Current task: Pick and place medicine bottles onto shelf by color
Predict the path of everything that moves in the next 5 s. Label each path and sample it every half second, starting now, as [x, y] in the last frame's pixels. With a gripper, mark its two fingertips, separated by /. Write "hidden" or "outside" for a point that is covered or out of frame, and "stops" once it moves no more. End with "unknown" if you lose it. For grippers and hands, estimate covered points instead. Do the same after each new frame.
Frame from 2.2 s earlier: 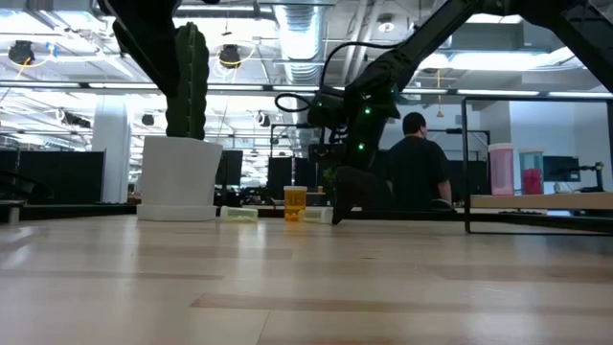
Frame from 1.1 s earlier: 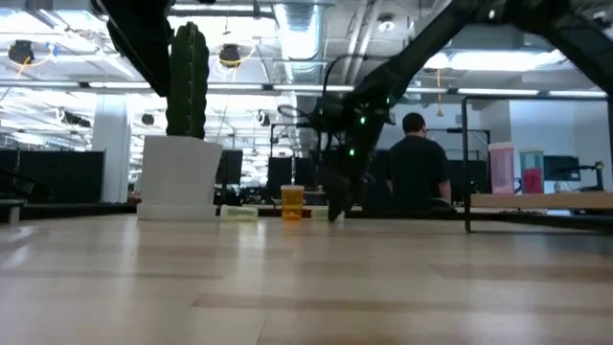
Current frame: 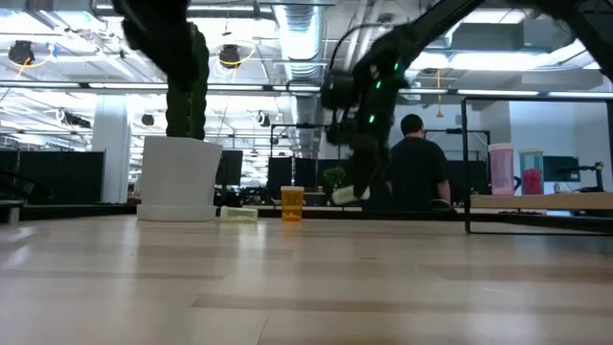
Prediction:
pale yellow pill bottle: [351, 194] [362, 140] hidden hidden hidden hidden hidden hidden hidden hidden hidden
robot's left gripper: [188, 93]/[192, 84] [286, 25]/[293, 17] outside outside outside outside outside outside outside stops
robot's right gripper: [354, 197]/[358, 197] [385, 89]/[385, 96] outside outside outside outside outside outside outside outside outside

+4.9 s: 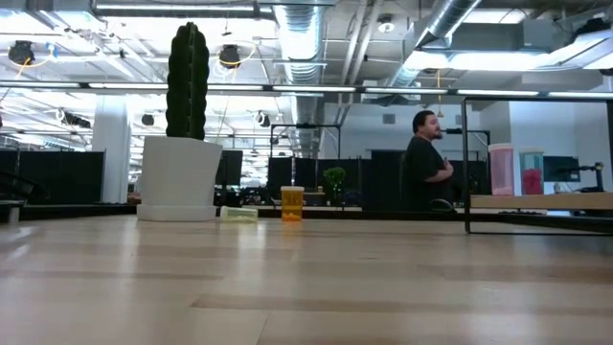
pale yellow pill bottle: hidden hidden [453, 10] [546, 62] hidden hidden hidden hidden hidden hidden hidden
robot's left gripper: outside outside outside outside outside outside outside outside [342, 3]/outside stops
robot's right gripper: outside outside [457, 12]/[454, 18] [566, 44]/[565, 57] outside outside outside outside outside outside outside

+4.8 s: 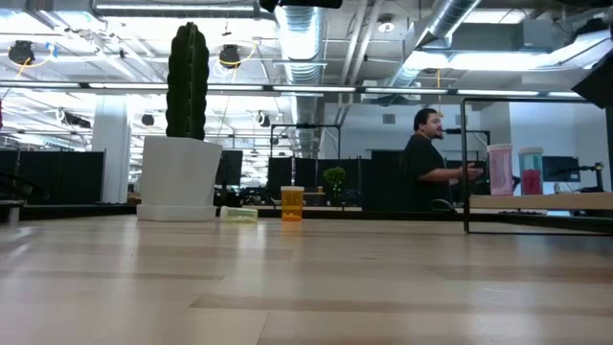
robot's left gripper: [342, 4]/outside [342, 4]/outside [341, 4]/outside [340, 7]/outside [208, 104]/[215, 88] outside outside outside outside outside outside
robot's right gripper: outside outside outside outside outside/[557, 30] [499, 64]/[460, 96] [541, 20]/[482, 63] outside/[516, 46] stops

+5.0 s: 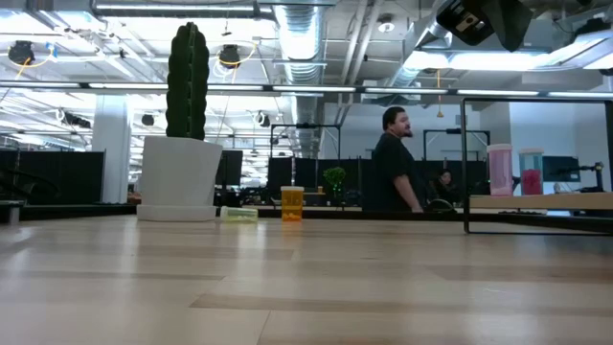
clear gummy bottle with blue cap: hidden [40, 210] [76, 214] [106, 217] [106, 217] [107, 217] [110, 217] [112, 217] [126, 203] [154, 173] [182, 143]
robot's left gripper: outside outside [112, 181]/[125, 189] [91, 157]/[97, 168] [37, 167]/[29, 180] [22, 179]/[30, 166] [85, 210]/[104, 168] [87, 218]/[114, 176] [108, 248]/[142, 203] [135, 235]/[153, 211] [176, 167]/[192, 136]
robot's right gripper: outside/[515, 47] outside/[515, 47] outside/[517, 49] outside/[524, 54] outside/[520, 52] outside/[501, 35] outside/[488, 21] stops

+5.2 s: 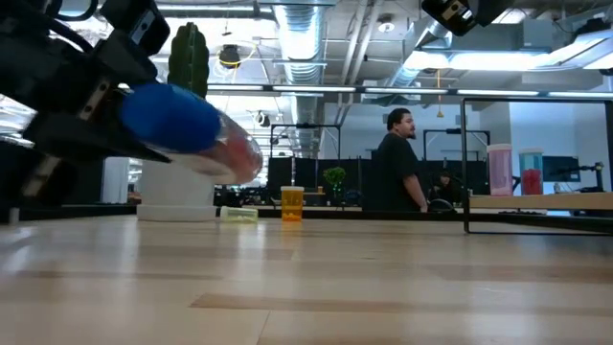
clear gummy bottle with blue cap: [192, 133] [126, 91] [156, 57] [274, 38] [295, 25] [303, 18] [312, 9] [321, 0] hidden hidden hidden
robot's left gripper: [176, 157]/[194, 126] outside/[24, 42] [142, 104]/[176, 73] [268, 57]/[279, 27] [282, 56]/[290, 26] [281, 49]/[289, 18] [288, 30]/outside outside outside outside outside
robot's right gripper: outside/[487, 20] outside/[487, 20] outside/[485, 19] outside outside outside outside outside outside outside outside

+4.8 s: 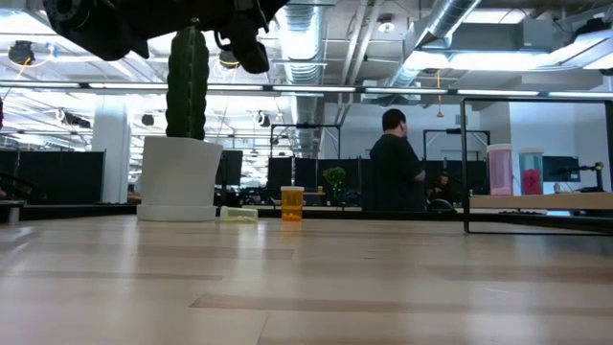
clear gummy bottle with blue cap: hidden hidden hidden [387, 0] hidden hidden hidden hidden hidden hidden [351, 55]
robot's left gripper: outside outside outside [327, 17]/outside outside outside outside outside outside [357, 23]/[362, 4] [362, 70]/[368, 51]
robot's right gripper: outside outside outside outside outside outside outside outside outside outside [401, 27]/[387, 53]

